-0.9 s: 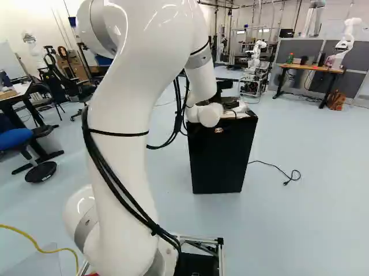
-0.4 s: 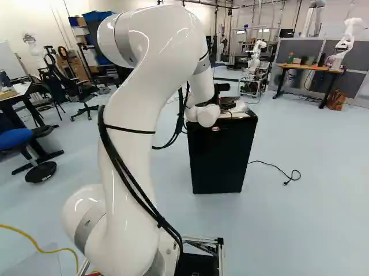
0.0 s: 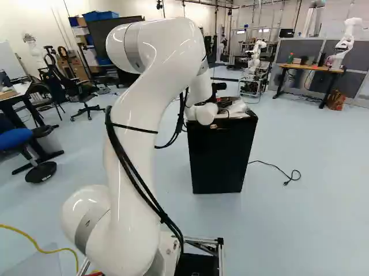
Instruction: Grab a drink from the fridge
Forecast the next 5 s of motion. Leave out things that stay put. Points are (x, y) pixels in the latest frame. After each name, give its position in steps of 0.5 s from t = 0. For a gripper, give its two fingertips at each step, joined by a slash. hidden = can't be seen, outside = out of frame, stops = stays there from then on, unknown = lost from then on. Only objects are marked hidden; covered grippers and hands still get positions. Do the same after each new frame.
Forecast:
red soda can: (220, 103) (220, 103) (220, 103) (220, 101) (220, 96) (220, 90) (219, 89) (216, 89) (208, 92) (198, 98) (186, 107)
black robot gripper: (210, 103)/(230, 103) (210, 103)/(229, 103) (215, 103)/(225, 103) (215, 101)/(224, 101) (215, 96)/(224, 96) (216, 90)/(225, 90) (215, 89)/(224, 89) (211, 89)/(220, 89) (204, 92)/(213, 92) (193, 98)/(203, 98) (181, 107)/(192, 107)

